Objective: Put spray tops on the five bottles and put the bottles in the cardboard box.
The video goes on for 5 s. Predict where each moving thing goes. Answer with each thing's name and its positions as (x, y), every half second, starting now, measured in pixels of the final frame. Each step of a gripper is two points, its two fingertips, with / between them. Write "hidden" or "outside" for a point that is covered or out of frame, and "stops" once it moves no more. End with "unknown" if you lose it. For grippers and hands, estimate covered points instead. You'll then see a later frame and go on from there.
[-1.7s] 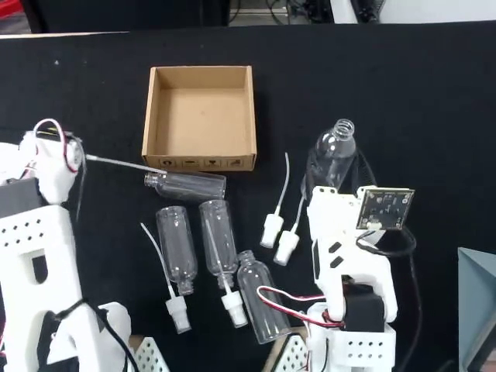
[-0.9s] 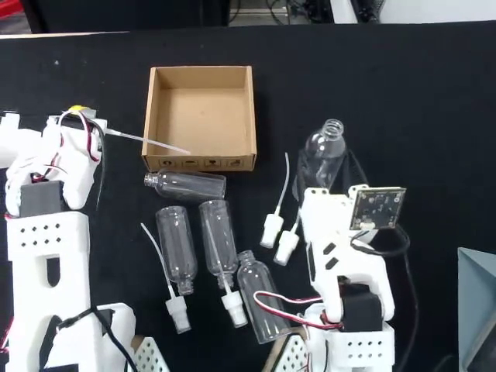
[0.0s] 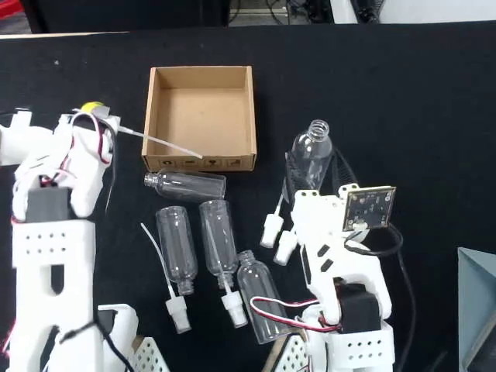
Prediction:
clear plastic bottle: (310, 161) (303, 165) (297, 169) (292, 172) (286, 175) (275, 181) (263, 188) (254, 192) (252, 193) (246, 197) (246, 197)
white spray top with tube: (117, 128) (115, 130) (112, 131) (114, 131) (117, 129) (116, 126) (115, 121) (119, 123) (139, 128) (150, 132) (135, 126)
left gripper: (95, 113)/(95, 105) (95, 115)/(94, 106) (94, 116)/(93, 107) (97, 113)/(96, 104) (101, 108)/(102, 99) (100, 105)/(100, 95) (98, 100)/(98, 91) (102, 102)/(103, 92) (124, 106)/(126, 97) (135, 110)/(139, 101) (118, 104)/(121, 96)
right gripper: (287, 153)/(334, 147) (281, 156)/(326, 148) (276, 160)/(319, 149) (269, 166)/(310, 150) (263, 172)/(301, 152) (252, 180)/(289, 156) (242, 189)/(275, 163) (235, 196)/(265, 168) (233, 198)/(263, 169) (227, 204)/(254, 173) (227, 204)/(254, 173)

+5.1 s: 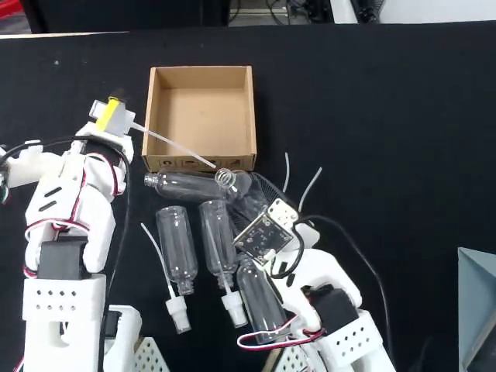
white spray top with tube: (132, 125) (134, 133) (134, 133) (136, 134) (137, 136) (139, 137) (149, 142) (161, 147) (171, 153) (181, 159) (197, 168)
left gripper: (115, 103)/(117, 95) (118, 111)/(121, 102) (118, 111)/(121, 102) (119, 113)/(122, 104) (120, 114)/(123, 106) (121, 116)/(125, 108) (133, 121)/(137, 112) (145, 126)/(150, 117) (156, 131)/(161, 123) (167, 137)/(172, 129) (184, 146)/(191, 139)

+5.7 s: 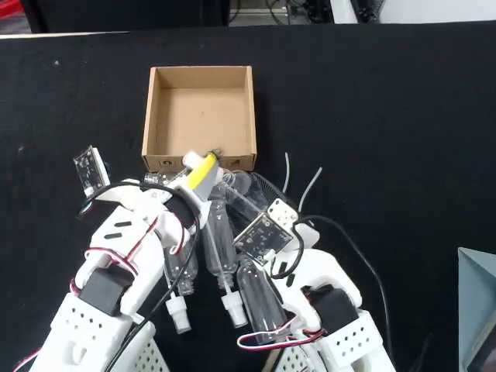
white spray top with tube: (219, 181) (224, 181) (226, 180) (228, 180) (230, 180) (233, 181) (232, 184) (232, 180) (231, 179) (231, 178) (233, 173)
left gripper: (209, 159)/(216, 152) (203, 165)/(228, 148) (198, 160)/(226, 142) (192, 153)/(221, 135) (191, 147)/(219, 131) (207, 148)/(236, 135) (213, 152)/(243, 140) (202, 146)/(230, 134) (170, 138)/(196, 123) (148, 138)/(172, 122) (144, 142)/(169, 125)

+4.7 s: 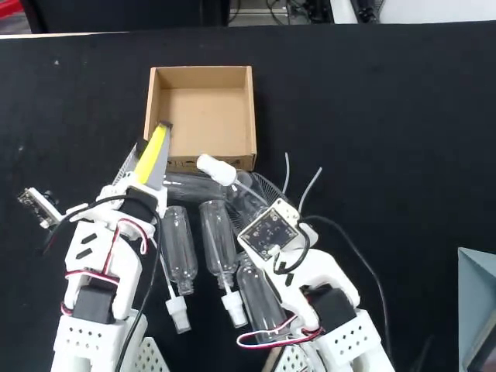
clear plastic bottle: (247, 195) (247, 189) (232, 194) (238, 196) (241, 196) (242, 197) (244, 195) (243, 195) stops
white spray top with tube: (231, 178) (234, 169) (219, 176) (226, 178) (230, 178) (234, 182) (237, 180) (235, 181) (234, 181) (235, 180) (237, 176)
left gripper: (142, 140)/(167, 123) (145, 143)/(170, 126) (177, 156)/(208, 148) (184, 158)/(213, 156) (189, 160)/(218, 161) (191, 163)/(220, 166) (191, 164)/(221, 165) (158, 157)/(191, 154) (128, 153)/(154, 147) (116, 156)/(130, 152) (117, 170)/(126, 168)
right gripper: (226, 202)/(255, 172) (223, 192)/(257, 164) (208, 201)/(241, 167) (212, 201)/(247, 171) (217, 199)/(250, 170) (219, 200)/(252, 171) stops

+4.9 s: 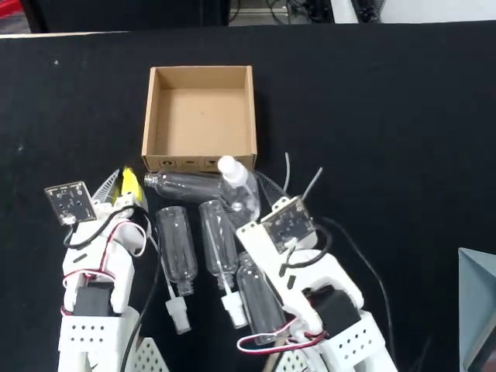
clear plastic bottle: (240, 195) (239, 194) (235, 175) (230, 156) (226, 137) (207, 115) (194, 98) (191, 89) (187, 79) (184, 75) (182, 79)
white spray top with tube: (236, 177) (240, 174) (238, 153) (236, 133) (234, 113) (212, 92) (197, 76) (192, 68) (188, 60) (184, 57) (182, 60)
left gripper: (119, 169)/(128, 167) (110, 176)/(117, 174) stops
right gripper: (219, 197)/(255, 170) (219, 195)/(255, 170) (214, 174)/(253, 151) (209, 154)/(252, 132) (205, 134)/(250, 112) (187, 112)/(228, 92) (175, 95)/(213, 77) (172, 85)/(208, 71) (169, 76)/(204, 65) (167, 73)/(201, 62) (167, 76)/(198, 64)

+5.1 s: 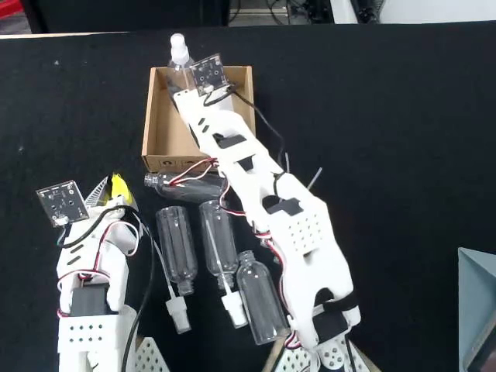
white spray top with tube: (181, 61) (181, 61) (180, 60) (184, 58) (186, 56) (185, 58) (180, 59) (175, 60) (170, 60) stops
right gripper: (167, 77)/(198, 65) (166, 76)/(196, 65) (164, 75)/(195, 64) (167, 73)/(201, 65) (169, 72)/(204, 65) (167, 82)/(202, 71) (163, 89)/(198, 75) (158, 94)/(194, 79) (153, 99)/(190, 82) (155, 102)/(192, 84) (157, 104)/(195, 85)

